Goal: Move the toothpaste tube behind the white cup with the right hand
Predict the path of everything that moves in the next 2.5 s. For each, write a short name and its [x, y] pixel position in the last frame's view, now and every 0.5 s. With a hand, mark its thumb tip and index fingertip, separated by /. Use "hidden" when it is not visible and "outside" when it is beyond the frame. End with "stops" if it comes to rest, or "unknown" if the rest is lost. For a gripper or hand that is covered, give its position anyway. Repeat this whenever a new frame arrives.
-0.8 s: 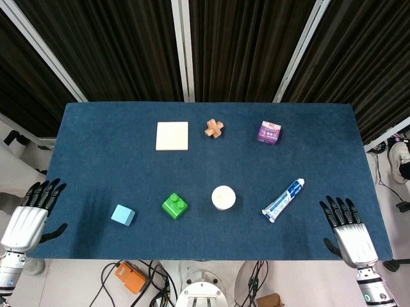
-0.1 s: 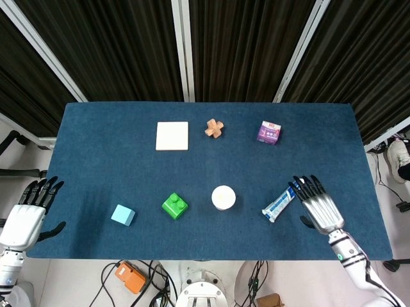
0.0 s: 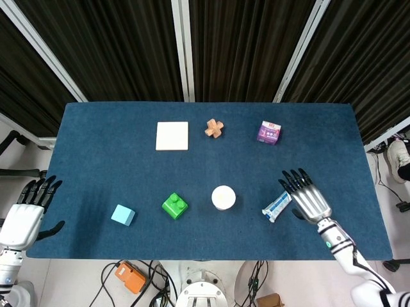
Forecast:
blue and white toothpaste tube: [283, 201] [285, 200] [274, 187] [237, 169] [210, 171] [209, 173]
left robot hand: [64, 222]/[61, 181] [64, 221]/[61, 180] [63, 220]/[60, 179] [60, 218]/[57, 177] stops
right robot hand: [293, 210]/[279, 180] [294, 206]/[283, 181] [281, 192]/[274, 170] [244, 174]/[239, 152] [218, 176]/[209, 151] [217, 177]/[206, 146]

